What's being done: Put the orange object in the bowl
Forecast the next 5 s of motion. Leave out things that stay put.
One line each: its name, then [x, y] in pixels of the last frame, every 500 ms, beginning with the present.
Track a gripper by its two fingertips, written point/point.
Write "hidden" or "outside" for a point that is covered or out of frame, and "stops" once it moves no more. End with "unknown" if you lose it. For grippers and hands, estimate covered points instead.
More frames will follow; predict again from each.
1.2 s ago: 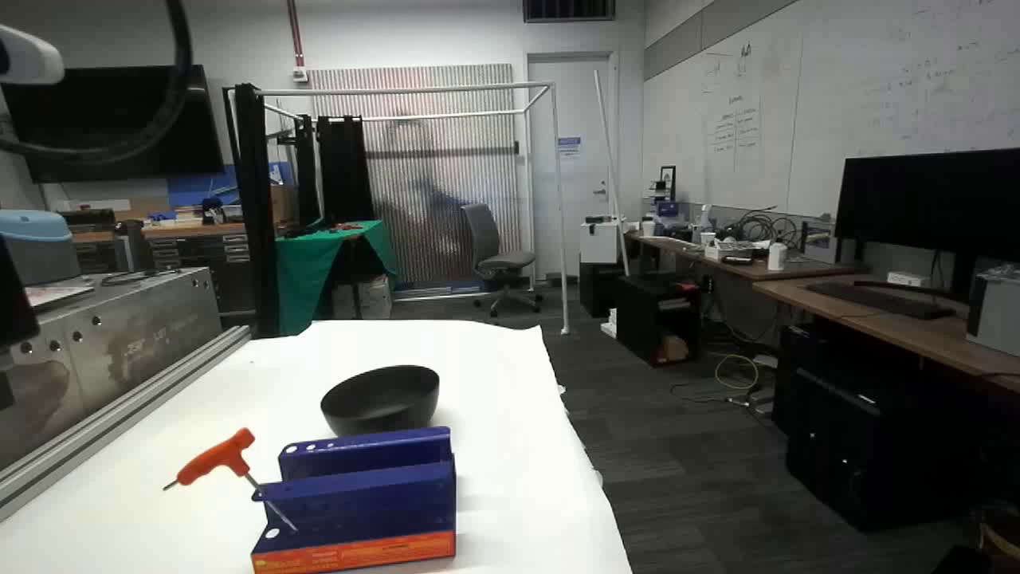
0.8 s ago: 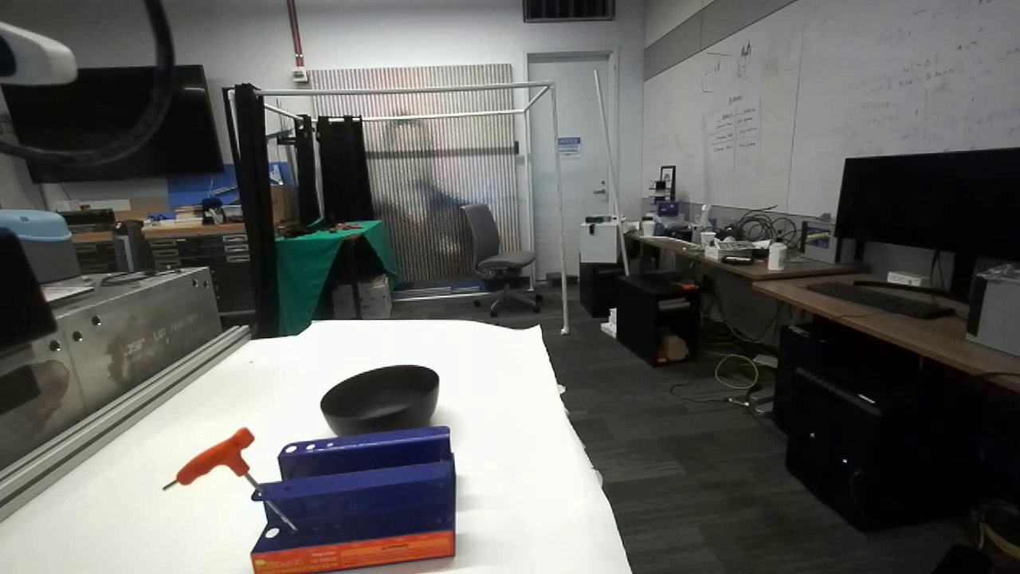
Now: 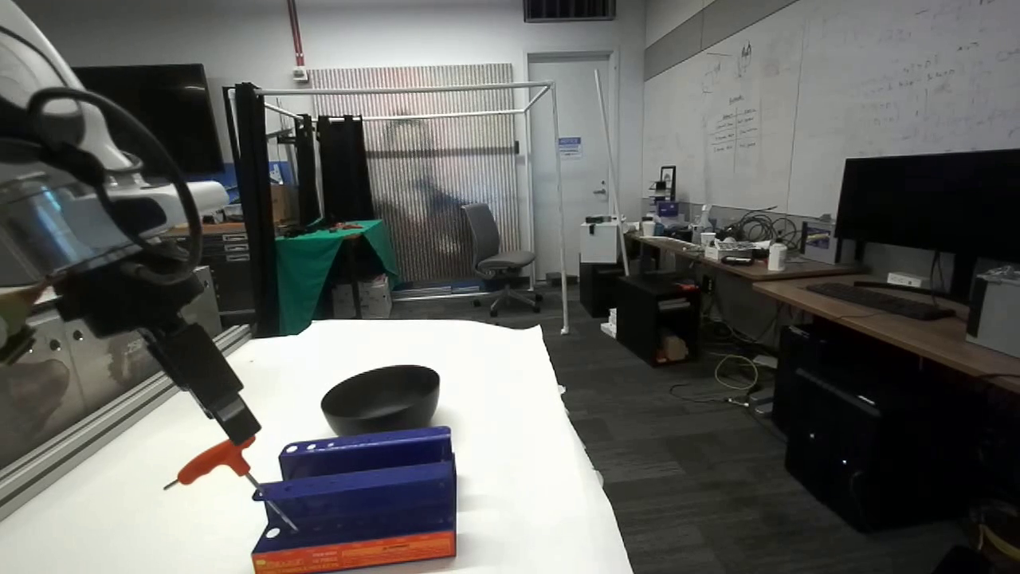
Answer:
orange T-handle hex key: [225, 464] [226, 461] [224, 452] [207, 407] [183, 290] [233, 271] [308, 317] [342, 356] [334, 402] [325, 413] [324, 413]
gripper: [243, 432]/[217, 411] [255, 476]/[246, 453] [230, 486]/[229, 478] [216, 435]/[216, 432] [201, 320]/[201, 319] [255, 296]/[253, 295] [324, 337]/[321, 336] [361, 375]/[358, 374] [371, 391]/[355, 386] [359, 376]/[328, 367] [261, 390]/[225, 374]

